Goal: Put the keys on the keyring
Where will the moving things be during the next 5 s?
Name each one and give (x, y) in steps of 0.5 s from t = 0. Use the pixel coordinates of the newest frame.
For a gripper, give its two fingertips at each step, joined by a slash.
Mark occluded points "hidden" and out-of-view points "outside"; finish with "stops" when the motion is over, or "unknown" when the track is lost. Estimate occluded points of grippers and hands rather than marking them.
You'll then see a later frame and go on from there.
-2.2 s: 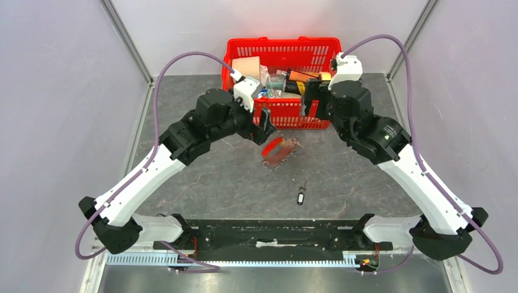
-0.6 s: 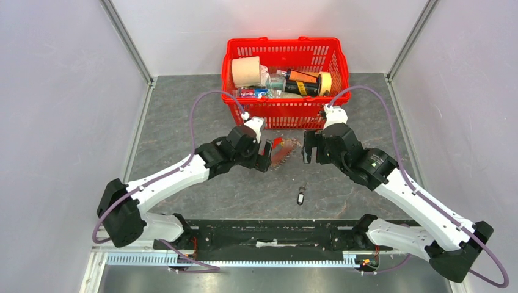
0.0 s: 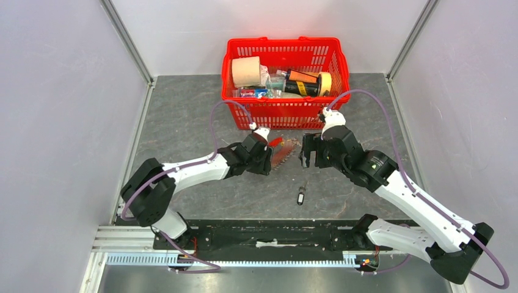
red-handled metal keyring holder: (280, 151) (280, 151) (280, 151) (280, 151) (280, 151) (280, 152) (278, 155) (273, 163) (272, 175) (277, 181) (275, 184)
robot's left gripper: (258, 165)/(270, 168) (264, 168)/(272, 169) (267, 169)/(274, 170) (267, 171)/(272, 170) (269, 168)/(273, 167) (272, 167)/(272, 167) (268, 169)/(268, 169) (266, 168)/(266, 168) (270, 164)/(270, 164) (273, 168)/(273, 168) (274, 174)/(274, 174)
robot's right gripper: (301, 155)/(323, 152) (300, 158)/(322, 155) (300, 160)/(322, 157) (300, 162)/(322, 159) (300, 163)/(321, 160) (300, 164)/(321, 161) (299, 165)/(320, 162) (298, 166)/(318, 163) (293, 167)/(312, 160) (289, 176)/(300, 166) (285, 176)/(290, 166)

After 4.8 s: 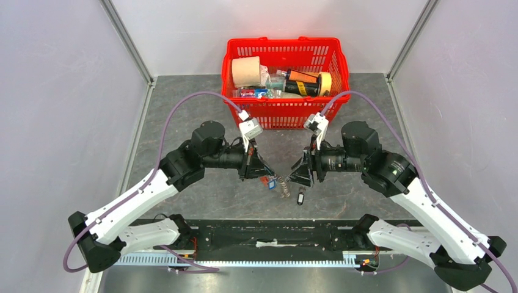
red-handled metal keyring holder: (276, 185) (273, 183) (276, 178) (275, 181) (274, 187) (274, 188) (272, 192) (276, 194) (277, 195) (276, 183) (276, 181)
robot's left gripper: (274, 172)/(274, 172) (271, 168)/(271, 168) (272, 166)/(272, 166) (272, 171)/(272, 171) (271, 173)/(271, 173) (271, 173)/(271, 173) (270, 175)/(270, 175) (264, 167)/(265, 177) (266, 169)/(267, 179) stops
robot's right gripper: (286, 177)/(291, 168) (286, 171)/(292, 162) (281, 166)/(286, 158) (276, 170)/(278, 164) (274, 175)/(275, 169) (272, 176)/(273, 173) (272, 177)/(272, 177) (277, 183)/(277, 183) (280, 182)/(280, 182) (279, 169)/(279, 169) (277, 164)/(277, 164)

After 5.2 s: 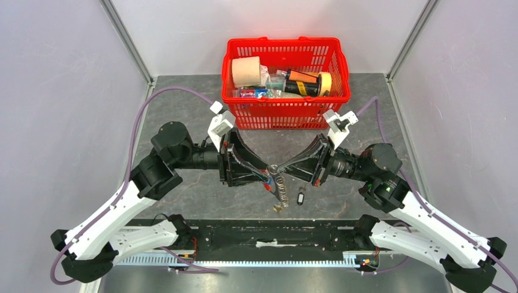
red-handled metal keyring holder: (275, 185) (277, 184) (279, 182) (282, 177) (281, 178) (277, 179) (274, 183) (274, 189) (269, 194) (261, 190) (258, 185)
robot's left gripper: (268, 167)/(268, 177) (268, 167)/(267, 176) (270, 165)/(269, 173) (277, 159)/(275, 165) (276, 160)/(276, 162) (276, 161)/(276, 161) (272, 167)/(272, 167) (269, 174)/(269, 174) (264, 179)/(264, 179) (256, 177)/(256, 177) (256, 174)/(256, 174)
robot's right gripper: (277, 166)/(277, 166) (278, 168)/(278, 168) (282, 160)/(282, 160) (283, 158)/(283, 158) (281, 158)/(281, 158) (279, 159)/(279, 159) (281, 166)/(280, 159) (281, 169)/(281, 160) (285, 176)/(285, 167) stops

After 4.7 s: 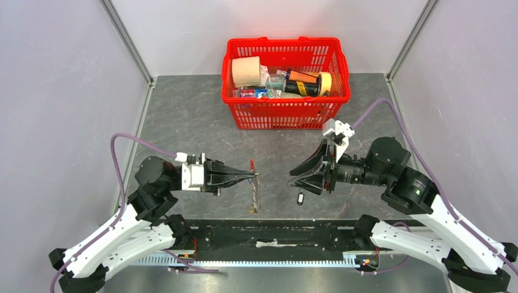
red-handled metal keyring holder: (254, 185) (260, 185) (258, 185) (257, 185) (257, 187) (257, 187) (257, 188) (257, 188) (257, 191) (258, 194) (258, 195)
key with black tag: (301, 194) (301, 194) (301, 194) (301, 194) (301, 194) (301, 194) (301, 195) (301, 192) (294, 170) (287, 169) (279, 170)
robot's left gripper: (256, 174)/(256, 174) (257, 173)/(257, 173) (257, 174)/(257, 174) (256, 175)/(256, 175) (256, 176)/(256, 176) (256, 177)/(256, 177) (256, 178)/(256, 178) (256, 178)/(256, 178) (256, 181)/(256, 181) (256, 184)/(256, 184) (257, 186)/(257, 186)
robot's right gripper: (287, 181)/(289, 172) (284, 174)/(288, 166) (292, 168)/(303, 164) (305, 186)/(315, 187) (305, 188)/(312, 190) (302, 188)/(307, 190) (303, 191)/(304, 191) (305, 189)/(305, 189) (298, 161)/(298, 161) (288, 164)/(288, 164) (278, 163)/(278, 163)

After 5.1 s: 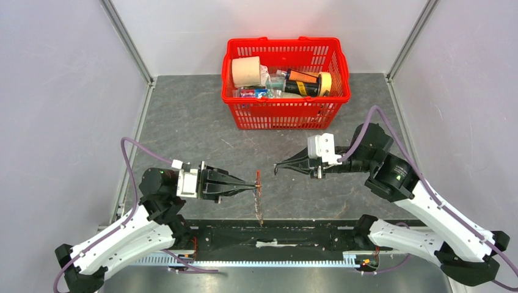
red-handled metal keyring holder: (258, 196) (258, 196) (259, 197) (259, 198) (258, 198) (259, 199) (259, 201) (261, 211) (263, 219) stops
key with black tag: (276, 169) (269, 180) (265, 188) (263, 191) (262, 191) (263, 192) (264, 194) (267, 200) (273, 207) (274, 213) (269, 214)
robot's left gripper: (257, 186)/(257, 186) (257, 186)/(257, 186) (257, 186)/(257, 186) (257, 188)/(257, 188) (256, 188)/(256, 188) (257, 188)/(257, 188) (257, 192)/(257, 192) (259, 202)/(259, 202) (259, 212)/(259, 212) stops
robot's right gripper: (276, 164)/(276, 164) (269, 177)/(269, 177) (265, 185)/(265, 185) (262, 187)/(262, 187) (262, 188)/(262, 188) (262, 189)/(262, 189) (259, 189)/(259, 189) (266, 197)/(266, 197) (271, 201)/(271, 201) (275, 210)/(275, 210) (268, 211)/(268, 211)

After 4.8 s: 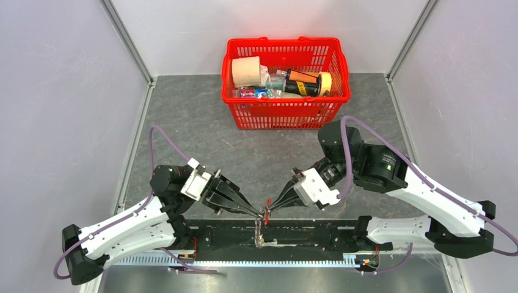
robot's left gripper: (259, 215)/(259, 215) (259, 215)/(259, 215) (259, 216)/(259, 216) (258, 217)/(258, 217) (258, 217)/(258, 217) (261, 212)/(260, 214) (260, 209)/(259, 212) (260, 205)/(257, 210) (262, 205)/(261, 207) (260, 205)/(258, 208) (258, 206)/(257, 209)
robot's right gripper: (270, 209)/(270, 209) (267, 213)/(267, 213) (265, 214)/(265, 214) (261, 213)/(261, 213) (258, 212)/(258, 212) (257, 210)/(257, 210) (260, 209)/(260, 209) (264, 208)/(264, 208) stops

